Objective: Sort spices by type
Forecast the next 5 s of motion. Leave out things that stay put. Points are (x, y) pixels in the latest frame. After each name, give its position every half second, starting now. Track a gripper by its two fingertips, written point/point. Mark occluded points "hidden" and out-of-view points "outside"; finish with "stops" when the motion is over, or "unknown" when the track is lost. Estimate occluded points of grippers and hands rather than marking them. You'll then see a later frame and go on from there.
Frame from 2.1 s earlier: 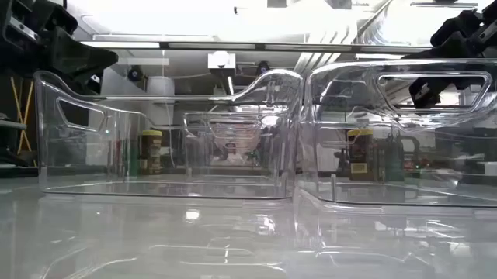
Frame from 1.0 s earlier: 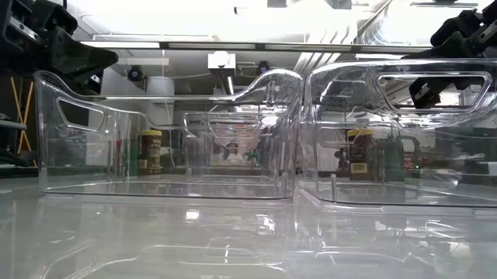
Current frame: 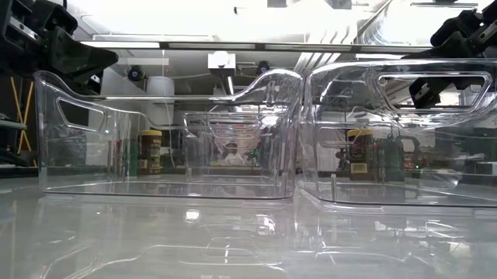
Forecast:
brown spice jar with yellow lid: (151, 152) (151, 152) (151, 152) (151, 152) (151, 152) (151, 152) (151, 152) (148, 152) (148, 152) (153, 149) (196, 147)
robot's left gripper: (117, 58)/(117, 58) (123, 51)/(123, 51) outside (140, 72)/(140, 72) (156, 109)/(161, 107) (140, 123)/(156, 118) (148, 135)/(165, 132) (140, 137)/(157, 137) (142, 137)/(158, 136) (147, 127)/(156, 125) (211, 59)/(214, 51)

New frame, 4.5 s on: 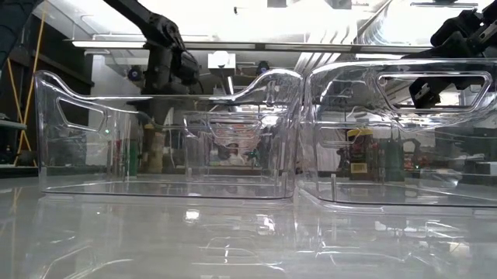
brown spice jar with yellow lid: (153, 149) (196, 147) (239, 146) (246, 165) (244, 165) (244, 165) (244, 165) (244, 165) (245, 165) (247, 150) (256, 95)
robot's left gripper: (147, 127)/(156, 125) (211, 59)/(214, 51) (216, 109)/(216, 107) (216, 120)/(216, 118) (231, 115)/(232, 113) (239, 136)/(240, 135) (250, 150)/(251, 154) (250, 166)/(250, 170) (253, 167)/(253, 173) (256, 150)/(257, 153) (263, 95)/(268, 91)

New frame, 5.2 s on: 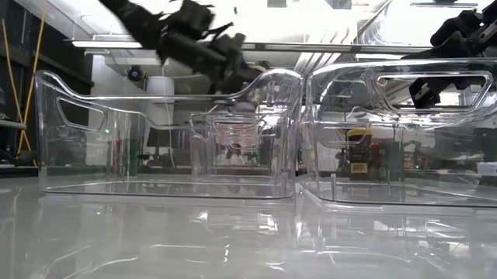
brown spice jar with yellow lid: (247, 96) (239, 132) (241, 145) (245, 151) stops
robot's left gripper: (255, 88)/(259, 81) (244, 127)/(251, 123) (243, 141)/(252, 137) (243, 142)/(255, 138) (243, 133)/(256, 128) (234, 93)/(246, 87) (188, 65)/(194, 44) (197, 44)/(203, 22) (197, 42)/(203, 20) (197, 41)/(201, 19) (193, 49)/(197, 27)
robot's right gripper: (400, 66)/(399, 66) (400, 66)/(399, 66) (400, 66)/(399, 66) (400, 66)/(399, 66) (400, 66)/(399, 66) (400, 66)/(400, 66) (400, 66)/(399, 66) (391, 65)/(391, 65) (373, 24)/(373, 24) (355, 69)/(359, 73) (345, 118)/(368, 125)

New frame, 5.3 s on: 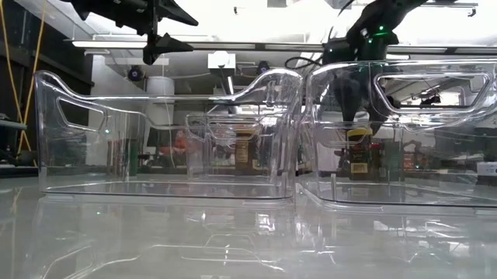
dark spice jar with yellow lid: (360, 155) (361, 155) (364, 155) (348, 130) (318, 89) (278, 87) (273, 109) (270, 117) (268, 125) (270, 137) (267, 143)
robot's left gripper: (193, 48)/(197, 26) (193, 49)/(197, 27) (193, 49)/(197, 27) (193, 50)/(197, 27) (191, 53)/(196, 31) (180, 70)/(186, 51) (151, 108)/(163, 95) (145, 139)/(159, 131) (159, 149)/(174, 141) (161, 149)/(175, 141) (186, 145)/(200, 134)
robot's right gripper: (347, 133)/(370, 139) (350, 146)/(371, 149) (357, 147)/(373, 148) (355, 133)/(368, 135) (304, 78)/(315, 85) (271, 81)/(279, 88) (270, 97)/(276, 102) (267, 108)/(274, 111) (267, 111)/(275, 112) (267, 129)/(274, 129) (260, 130)/(266, 129)

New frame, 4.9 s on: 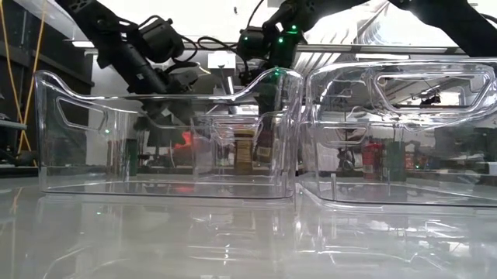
dark spice jar with yellow lid: (267, 141) (265, 149) (264, 149) (264, 150) (264, 151) (262, 152) (262, 152) (262, 152) (262, 152) (262, 152) (258, 152)
clear plastic bin with handles: (241, 148) (252, 147) stops
robot's left gripper: (185, 143)/(199, 133) (191, 146)/(205, 134) (190, 146)/(204, 135) (190, 147)/(204, 135) (189, 147)/(203, 135) (190, 146)/(203, 134) (199, 135)/(210, 122) (174, 134)/(186, 127) (179, 144)/(180, 144) (188, 145)/(188, 145) (191, 143)/(191, 143)
robot's right gripper: (262, 130)/(268, 129) (260, 139)/(265, 138) (259, 139)/(264, 137) (257, 138)/(262, 137) (258, 139)/(264, 136) (247, 102)/(254, 102) (263, 105)/(271, 100) (290, 106)/(291, 107) (292, 124)/(292, 124) (277, 134)/(277, 134) (266, 137)/(266, 137)

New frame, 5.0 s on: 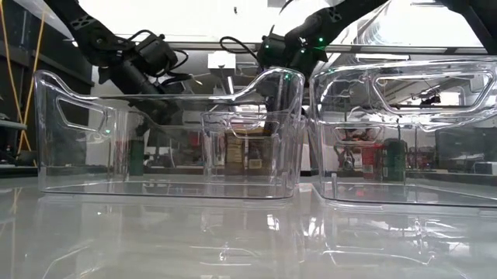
robot's left gripper: (191, 143)/(191, 143) (200, 135)/(200, 135) (198, 136)/(198, 136) (201, 148)/(201, 148) (210, 144)/(210, 144) (206, 138)/(206, 138) (198, 97)/(198, 97) (198, 90)/(198, 90) (212, 58)/(213, 53) (219, 23)/(219, 16) (219, 15)/(219, 7)
robot's right gripper: (266, 137)/(266, 137) (262, 135)/(262, 135) (267, 135)/(267, 135) (266, 146)/(266, 146) (254, 142)/(254, 142) (268, 136)/(268, 136) (302, 109)/(302, 109) (416, 52)/(417, 55) outside outside outside

